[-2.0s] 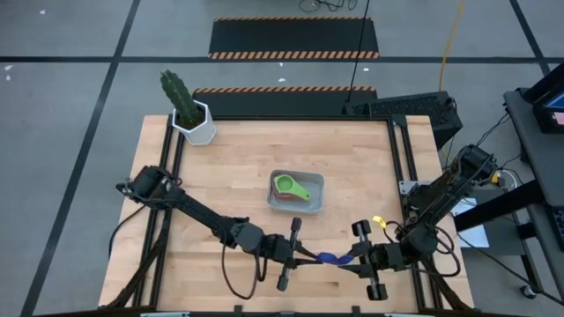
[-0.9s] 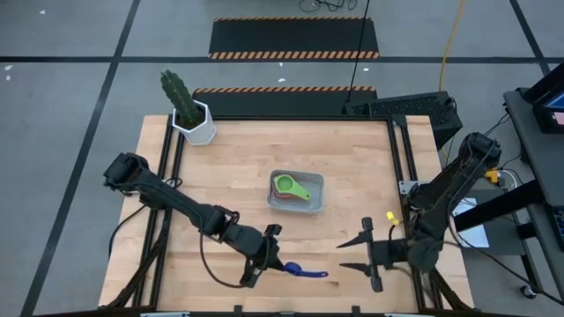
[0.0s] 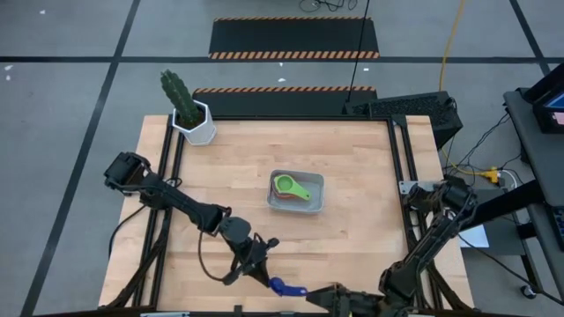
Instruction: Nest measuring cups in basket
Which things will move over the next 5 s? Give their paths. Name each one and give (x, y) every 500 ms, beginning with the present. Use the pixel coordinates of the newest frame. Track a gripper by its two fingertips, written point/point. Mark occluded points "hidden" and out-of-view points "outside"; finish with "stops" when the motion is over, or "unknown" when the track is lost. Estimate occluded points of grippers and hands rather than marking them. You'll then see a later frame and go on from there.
blue measuring cup: (285, 288) (281, 293) (280, 291) (282, 289) (282, 289) (283, 286) (284, 276) (283, 229) (286, 200) (288, 189) (289, 187)
robot's left gripper: (270, 286)/(269, 286) (265, 289)/(265, 289) (263, 286)/(262, 286) (264, 286)/(263, 286) (264, 288)/(263, 289) (276, 277)/(269, 287) (280, 253)/(274, 267) (263, 214)/(265, 229) (246, 221)/(250, 236) stops
robot's right gripper: (309, 296)/(308, 298) (307, 301)/(307, 305) (299, 295)/(298, 301) (296, 296)/(296, 298) (297, 292)/(297, 292) (297, 291)/(297, 291) (297, 287)/(297, 287) (294, 238)/(294, 238) (292, 203)/(292, 203) (296, 194)/(296, 194) (296, 191)/(296, 190)

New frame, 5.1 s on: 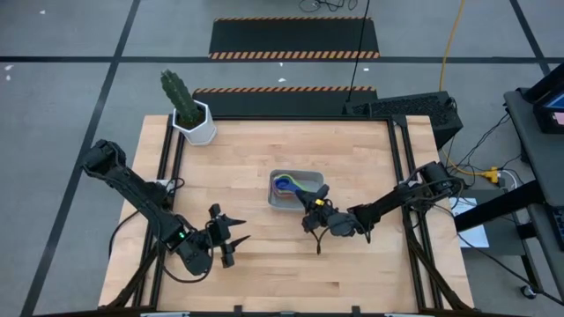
robot's left gripper: (246, 222)/(250, 236) (248, 225)/(252, 239) (248, 229)/(251, 243) (248, 229)/(251, 243) (249, 227)/(252, 241) (251, 224)/(254, 238) (251, 223)/(254, 238) (251, 225)/(254, 239) (252, 226)/(255, 240) (252, 226)/(255, 241) (250, 234)/(251, 249)
robot's right gripper: (296, 191)/(296, 190) (298, 191)/(299, 187) (298, 195)/(301, 189) (300, 196)/(300, 195) (301, 195)/(301, 195) (297, 189)/(297, 189) (297, 189)/(297, 188) (298, 193)/(300, 190) (304, 200)/(309, 193) (276, 207)/(287, 193) (285, 207)/(292, 192)

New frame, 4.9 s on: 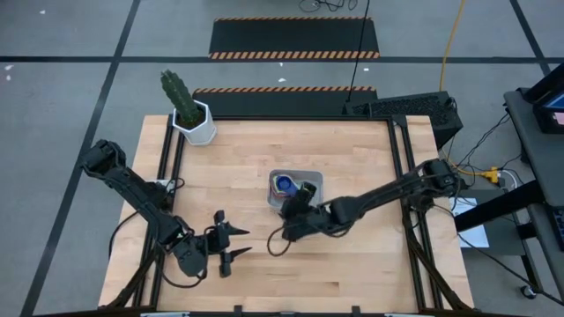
robot's left gripper: (250, 233)/(252, 248) (250, 235)/(251, 250) (249, 235)/(251, 250) (249, 235)/(251, 250) (255, 223)/(257, 238) (257, 222)/(258, 229) (254, 224)/(254, 224) stops
robot's right gripper: (278, 210)/(284, 195) (292, 203)/(299, 187) (294, 199)/(301, 185) (294, 195)/(299, 185) (295, 205)/(300, 191) (312, 229)/(313, 219) (325, 228)/(325, 227) (334, 228)/(334, 228) (336, 220)/(336, 220) (342, 216)/(342, 216) (349, 214)/(349, 214)

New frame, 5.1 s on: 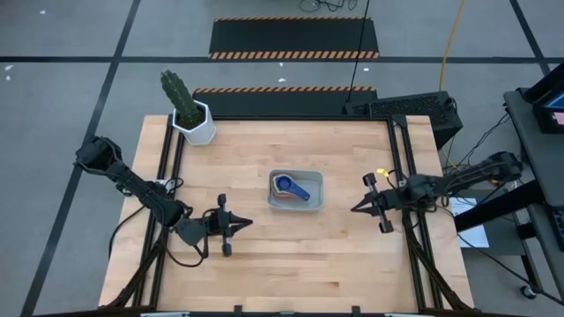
robot's left gripper: (252, 222)/(253, 223) (253, 223)/(253, 223) (253, 225)/(253, 226) (252, 230)/(252, 231) (252, 229)/(252, 230) (239, 222)/(239, 222) (234, 221)/(234, 221) (232, 210)/(232, 210) (228, 206)/(228, 207) (226, 198)/(226, 198) (223, 194)/(223, 194)
robot's right gripper: (351, 213)/(351, 213) (351, 206)/(351, 206) (349, 197)/(349, 197) (352, 198)/(352, 198) stops

